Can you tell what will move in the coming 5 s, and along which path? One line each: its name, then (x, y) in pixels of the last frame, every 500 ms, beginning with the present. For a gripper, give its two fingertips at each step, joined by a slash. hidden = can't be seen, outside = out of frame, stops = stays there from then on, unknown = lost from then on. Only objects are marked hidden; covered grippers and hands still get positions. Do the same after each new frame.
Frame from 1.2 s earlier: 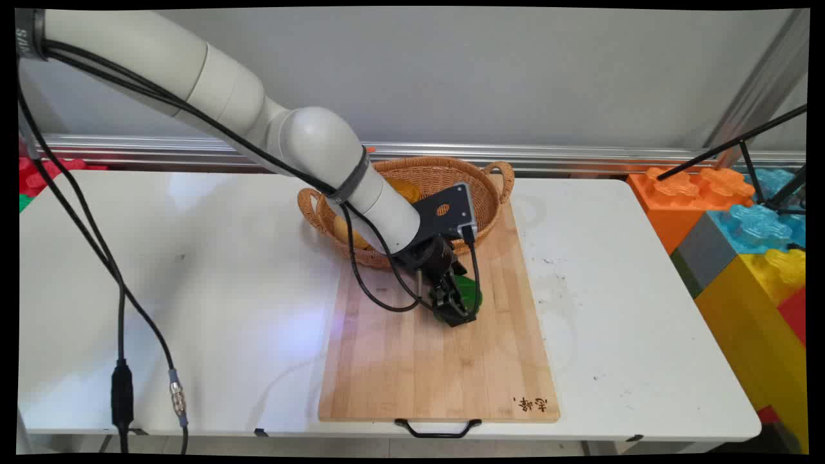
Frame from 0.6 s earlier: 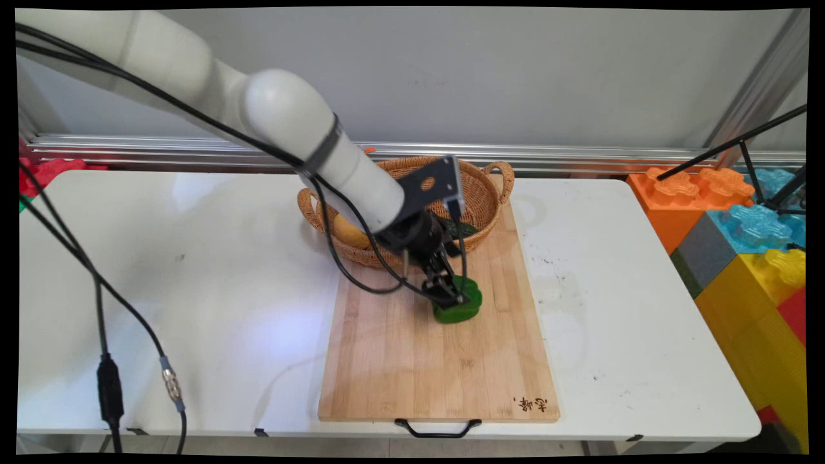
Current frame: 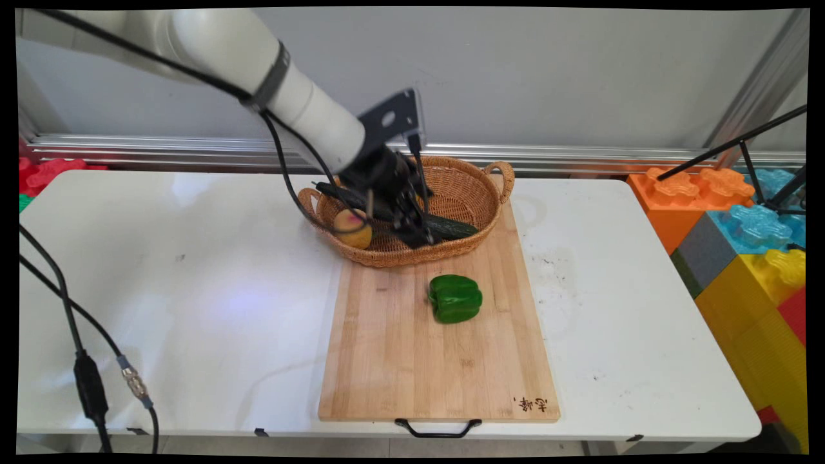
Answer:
yellow-orange oval fruit: hidden (400, 193) (400, 193) (400, 193) (401, 193) (402, 193) (405, 192) (413, 183) (422, 203) (429, 225) (397, 273)
black robot gripper: (427, 244)/(427, 193) (409, 189)/(409, 143) (394, 183)/(398, 139) (389, 194)/(396, 153) (392, 198)/(398, 162) (394, 202)/(399, 171) (397, 204)/(402, 178) (408, 196)/(413, 169) (416, 216)/(421, 185) (422, 238)/(427, 204) (391, 287)/(397, 253)

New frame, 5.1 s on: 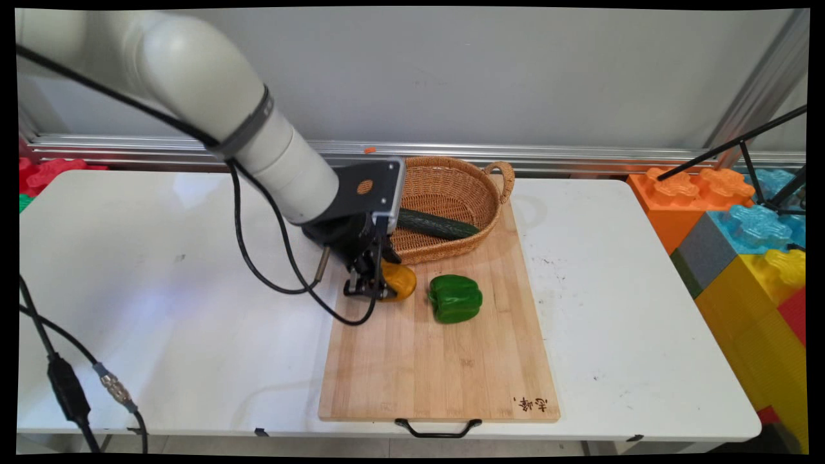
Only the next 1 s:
yellow-orange oval fruit: (393, 280) (393, 301) (393, 313)
black robot gripper: (387, 294)/(393, 259) (387, 314)/(395, 271) (387, 326)/(396, 278)

